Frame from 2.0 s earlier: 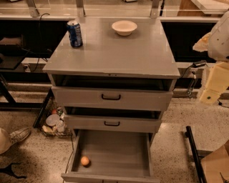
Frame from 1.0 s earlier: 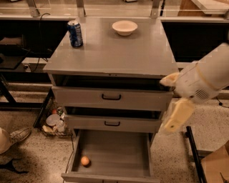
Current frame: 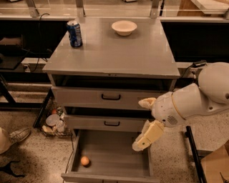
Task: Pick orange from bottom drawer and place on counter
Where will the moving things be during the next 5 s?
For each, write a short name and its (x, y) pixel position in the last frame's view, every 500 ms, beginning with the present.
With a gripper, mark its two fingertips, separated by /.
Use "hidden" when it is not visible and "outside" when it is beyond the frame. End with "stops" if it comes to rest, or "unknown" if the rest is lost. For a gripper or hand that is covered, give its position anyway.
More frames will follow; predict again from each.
robot gripper with yellow fingers: (139, 103)/(134, 148) (136, 107)/(130, 152) (128, 113)/(120, 154) (120, 117)/(112, 155) (115, 120)/(107, 156) (118, 126)/(109, 162) (118, 133)/(108, 167) (114, 137)/(106, 169) (109, 138)/(101, 168) (108, 138)/(100, 168) (106, 138)/(99, 167)

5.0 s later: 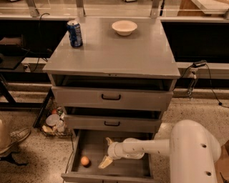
orange: (85, 161) (85, 161) (85, 161) (85, 161) (85, 161) (85, 161) (85, 161) (85, 160) (86, 158) (93, 156) (99, 154)
robot gripper with yellow fingers: (106, 138)/(99, 167) (102, 138)/(96, 166) (98, 137)/(93, 165) (94, 139)/(90, 166) (91, 140)/(87, 167) (88, 142)/(85, 168) (86, 143)/(83, 169) (85, 147)/(83, 167) (84, 152)/(83, 164) (91, 150)/(89, 162) (98, 148)/(95, 159)

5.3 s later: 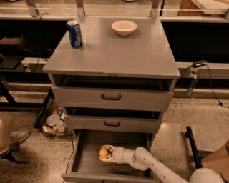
orange: (104, 153) (107, 150) (111, 147) (113, 141) (112, 130) (114, 125) (117, 121) (131, 110) (143, 98) (144, 95) (147, 86)
robot gripper with yellow fingers: (102, 147)/(99, 158) (105, 144)/(103, 155) (109, 141)/(106, 152) (110, 135)/(108, 147) (109, 123)/(106, 137) (110, 118)/(108, 132) (114, 114)/(111, 128) (129, 102)/(124, 116) (142, 90)/(135, 103) (143, 87)/(136, 100) (146, 77)/(138, 90)

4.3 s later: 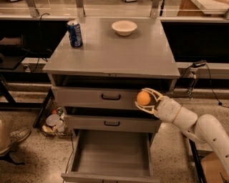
orange: (143, 98) (146, 89) (149, 75) (151, 61) (149, 53) (147, 49) (147, 51) (145, 52) (144, 54) stops
robot gripper with yellow fingers: (142, 90)/(135, 103) (145, 80)/(138, 94) (148, 65)/(140, 80) (150, 52)/(142, 66) (147, 45)/(141, 60) (145, 41)/(139, 55) (144, 43)/(139, 56) (143, 46)/(138, 57) (142, 48)/(137, 58) (142, 49)/(136, 59) (145, 47)/(136, 64)

